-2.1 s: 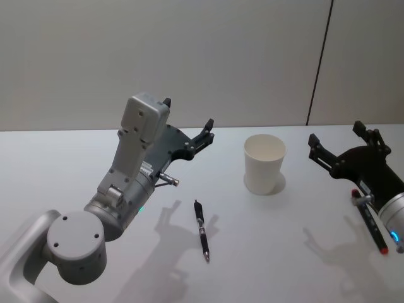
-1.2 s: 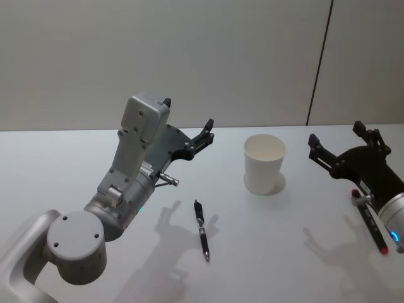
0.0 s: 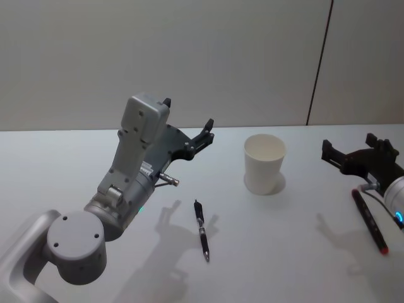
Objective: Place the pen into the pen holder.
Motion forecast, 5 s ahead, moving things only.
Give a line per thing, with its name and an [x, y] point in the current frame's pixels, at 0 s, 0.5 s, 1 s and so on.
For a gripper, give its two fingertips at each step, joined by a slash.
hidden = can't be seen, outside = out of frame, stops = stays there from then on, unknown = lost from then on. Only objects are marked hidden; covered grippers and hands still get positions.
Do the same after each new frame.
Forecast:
black marker with red ends: [370, 222] [370, 222] [370, 222] [370, 222] [370, 222] [370, 222] [370, 222] [370, 222] [370, 222] [364, 207] [359, 192]
robot's right gripper: [324, 146]/[366, 138] [336, 153]/[378, 145] [348, 165]/[389, 156] [356, 174]/[396, 167] [356, 184]/[394, 177] [347, 193]/[384, 187] [340, 198]/[377, 193] [344, 198]/[371, 194] [350, 198]/[360, 197] [349, 193]/[356, 192] [345, 169]/[352, 168]

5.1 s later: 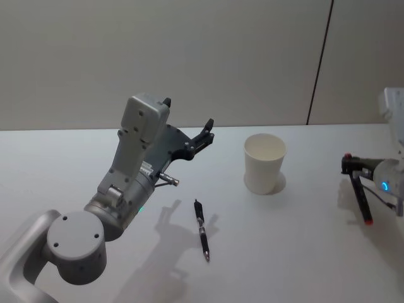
black marker with red ends: [358, 189] [353, 161] [345, 132] [331, 105] [305, 93] [290, 97] [283, 103] [277, 110] [271, 123] [262, 148] [258, 157]
robot's right gripper: [345, 163]/[351, 162] [341, 131]/[347, 131] [336, 101]/[342, 100] [324, 72]/[331, 71] [301, 61]/[308, 60] [287, 66]/[294, 65] [279, 74]/[285, 72] [273, 82]/[279, 80] [266, 88]/[276, 85] [256, 94]/[283, 86] [256, 95]/[291, 83]

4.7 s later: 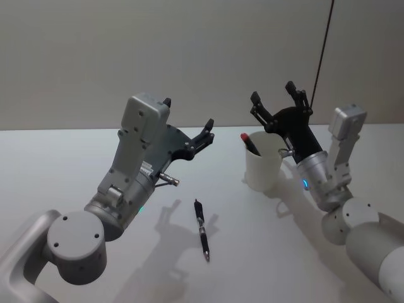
robot's left gripper: [168, 107]/[208, 127] [168, 107]/[208, 127] [168, 107]/[208, 127] [168, 107]/[208, 127] [168, 107]/[208, 127] [168, 107]/[208, 127] [168, 107]/[208, 127] [167, 113]/[207, 133] [157, 136]/[197, 151] [149, 169]/[189, 180] [155, 195]/[193, 204]
robot's right gripper: [255, 96]/[288, 85] [260, 93]/[294, 83] [278, 95]/[312, 87] [304, 106]/[340, 98] [329, 123]/[367, 114] [349, 141]/[388, 131] [359, 151]/[398, 140] [362, 153]/[401, 143] stops

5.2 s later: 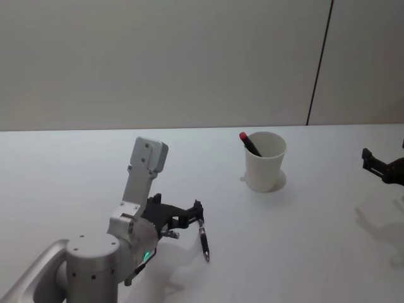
robot's left gripper: [158, 202]/[196, 211] [166, 212]/[203, 221] [172, 221]/[208, 231] [172, 224]/[209, 233] [173, 221]/[209, 230] [178, 222]/[214, 231] [182, 223]/[217, 232] [184, 225]/[219, 236] [189, 232]/[214, 240] [193, 239]/[205, 243] [191, 242]/[199, 245]

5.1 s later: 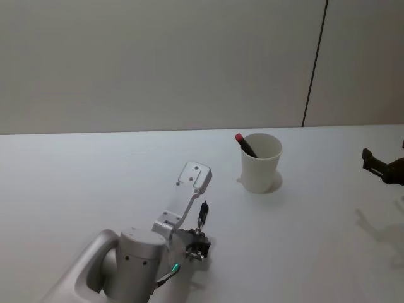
black and silver ballpoint pen: [199, 230] [184, 211] [178, 183] [193, 160] [218, 151] [249, 151] [280, 151] [292, 150] [307, 155] [318, 160] [323, 163]
robot's left gripper: [190, 241]/[198, 244] [174, 222]/[179, 224] [169, 197]/[175, 199] [180, 172]/[185, 174] [205, 160]/[210, 163] [241, 162]/[246, 166] [263, 163]/[268, 168] [276, 160]/[280, 166] [292, 164]/[296, 170] [302, 170]/[307, 176] [305, 172]/[310, 177]

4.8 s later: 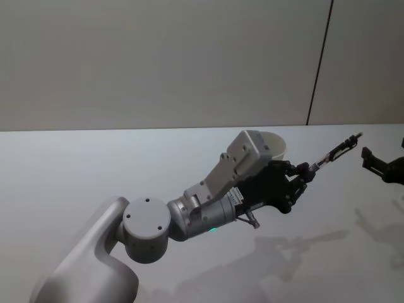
robot's right gripper: [363, 153]/[402, 142] [369, 152]/outside [380, 161]/outside [386, 170]/outside [390, 172]/outside [380, 167]/[394, 162] [362, 162]/[375, 163] [347, 160]/[359, 163] [339, 153]/[351, 156] [334, 145]/[346, 148] [328, 144]/[338, 146]

